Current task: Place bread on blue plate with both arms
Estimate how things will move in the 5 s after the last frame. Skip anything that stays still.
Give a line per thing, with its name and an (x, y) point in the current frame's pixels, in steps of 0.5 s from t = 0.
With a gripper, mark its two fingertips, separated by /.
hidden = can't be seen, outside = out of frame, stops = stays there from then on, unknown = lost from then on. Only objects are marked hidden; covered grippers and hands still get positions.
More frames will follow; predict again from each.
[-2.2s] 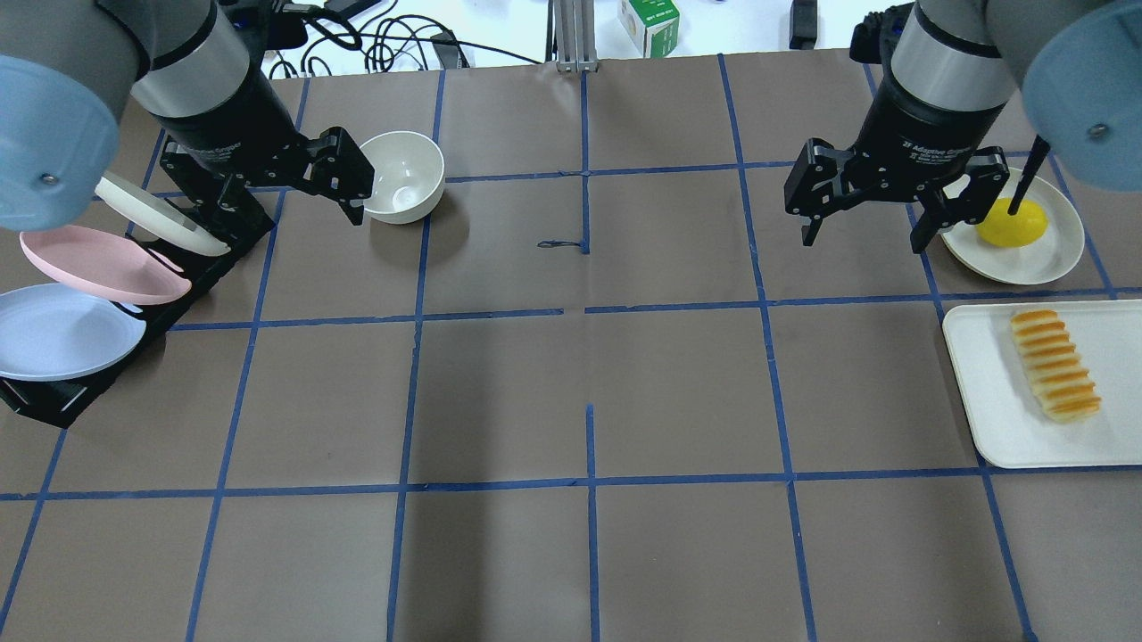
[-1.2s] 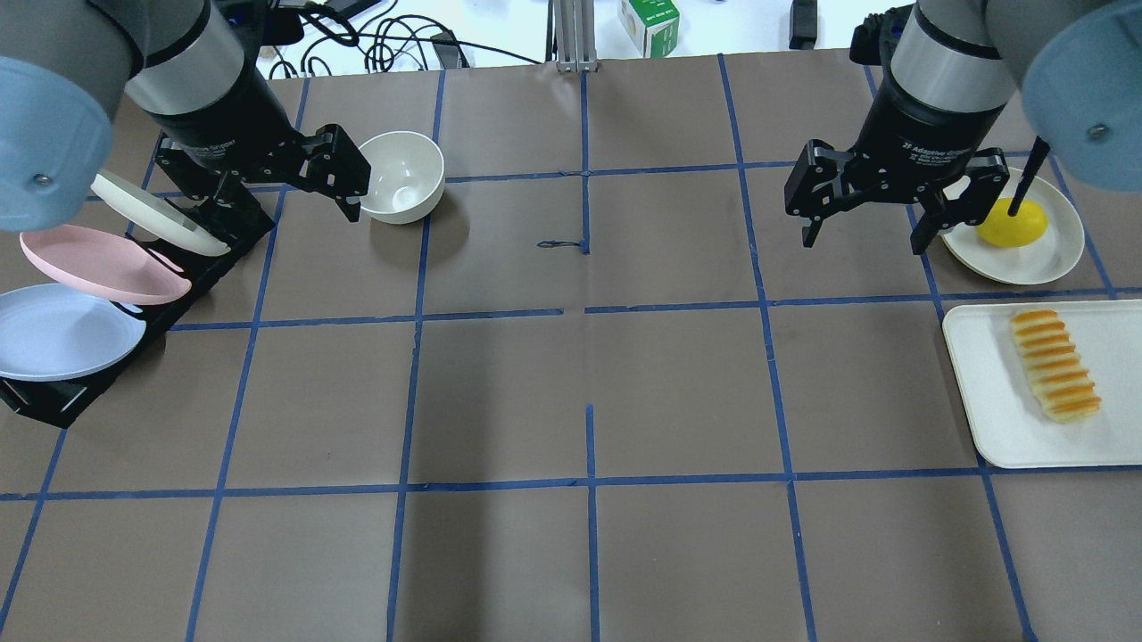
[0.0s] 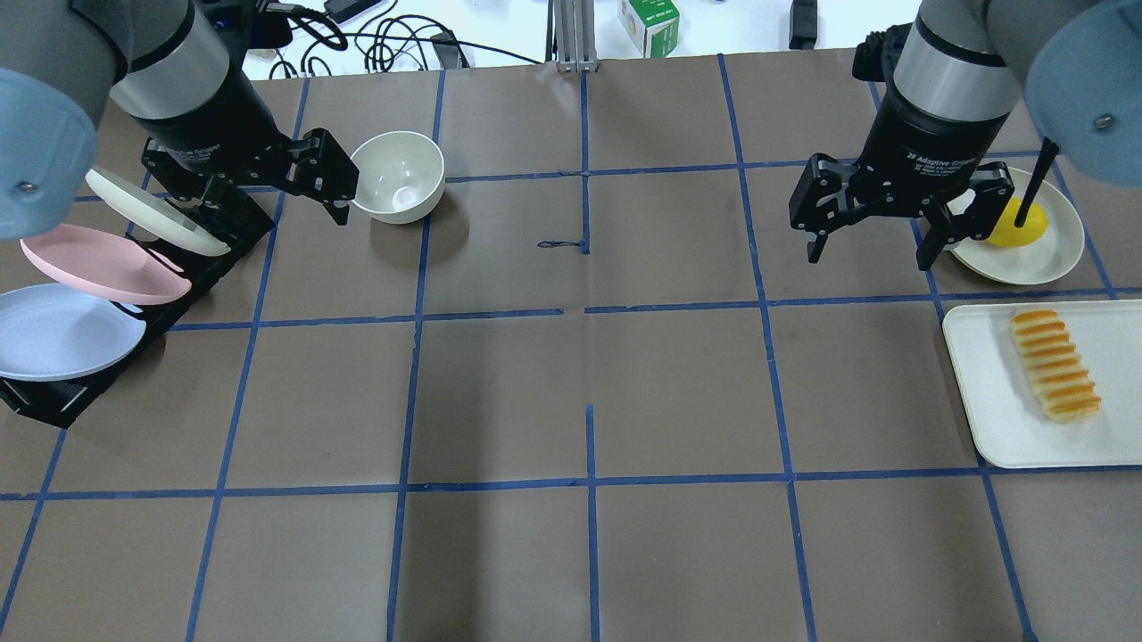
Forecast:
ridged bread loaf: (1056, 364) (1056, 364) (1056, 364) (1056, 364) (1056, 364) (1056, 364) (1057, 364) (1058, 365) (1059, 366) (1064, 362) (1082, 330)
robot's left gripper: (247, 218)/(340, 216) (215, 213)/(309, 207) (137, 222)/(230, 205) outside/(93, 220) outside outside outside outside outside outside outside
robot's right gripper: (815, 257)/(915, 264) (833, 251)/(934, 260) (946, 244)/(1048, 260) (1023, 255)/(1117, 264) (1057, 308)/outside (1057, 348)/(1134, 346) (1038, 357)/(1107, 354) (1024, 366)/(1089, 364) (1020, 370)/(1082, 368) (1058, 374)/(1077, 373) (1076, 335)/(1086, 334)

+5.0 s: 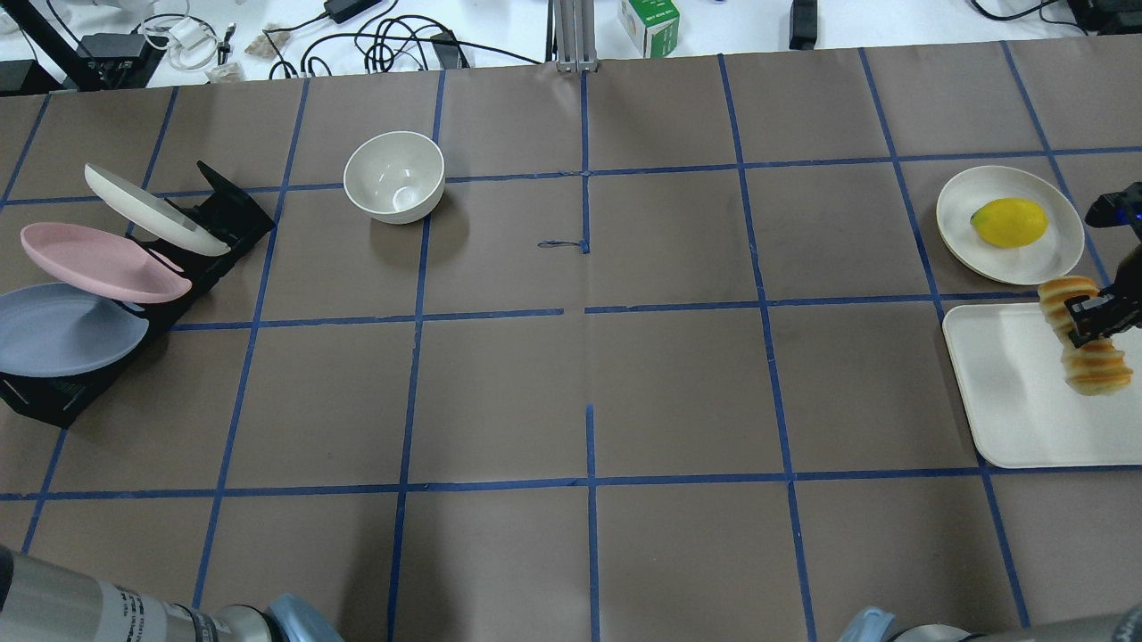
ridged bread loaf: (1085, 335) (1054, 277) (1002, 244) (937, 227) (885, 225) (828, 230) (781, 238) (734, 245) (682, 257) (641, 264) (602, 281)
blue plate: (62, 330) (36, 329) (32, 334) (41, 342) (159, 264) (341, 182) (449, 222) (558, 261) (596, 294) stops
robot's left gripper: outside outside outside outside (70, 312)/(70, 312) (275, 233)/(275, 233) (417, 266)/(417, 266) (510, 308)/(510, 308) (546, 337)/(546, 337) (482, 319)/(510, 285) (392, 268)/(454, 222)
robot's right gripper: (1077, 339)/(1088, 338) (1053, 282)/(1061, 281) (1010, 240)/(1019, 239) (931, 232)/(940, 231) (879, 227)/(888, 227) (824, 227)/(833, 227) (776, 234)/(786, 234) (733, 242)/(742, 243) (679, 250)/(688, 250) (644, 251)/(652, 251) (590, 269)/(597, 270)

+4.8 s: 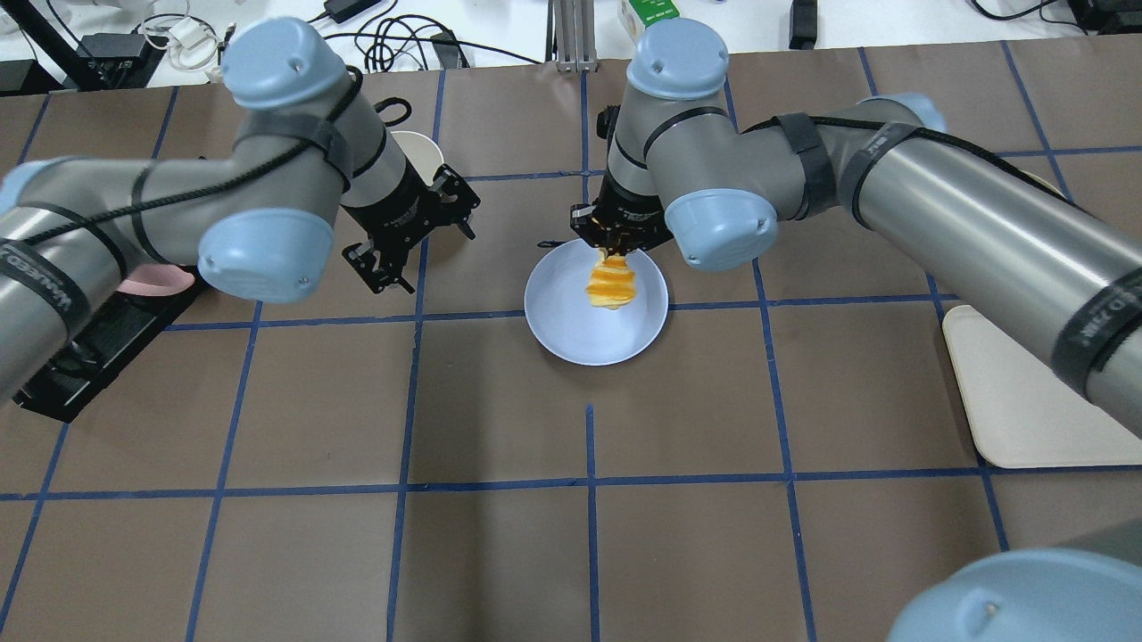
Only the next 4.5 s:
ridged bread loaf: (612, 269) (586, 302) (583, 309) (583, 314) stops
robot's left gripper: (414, 288)/(467, 238) (382, 251)/(458, 221) (365, 215)/(445, 214) (342, 203)/(426, 205) (321, 214)/(408, 217) (315, 217)/(403, 215) (316, 215)/(404, 211) (307, 204)/(397, 199) stops
robot's right gripper: (610, 258)/(617, 258) (581, 292)/(588, 292) (581, 317)/(594, 317) (560, 314)/(618, 318) (579, 285)/(646, 291) (687, 244)/(764, 253) (789, 175)/(885, 179) (794, 197)/(892, 199) stops

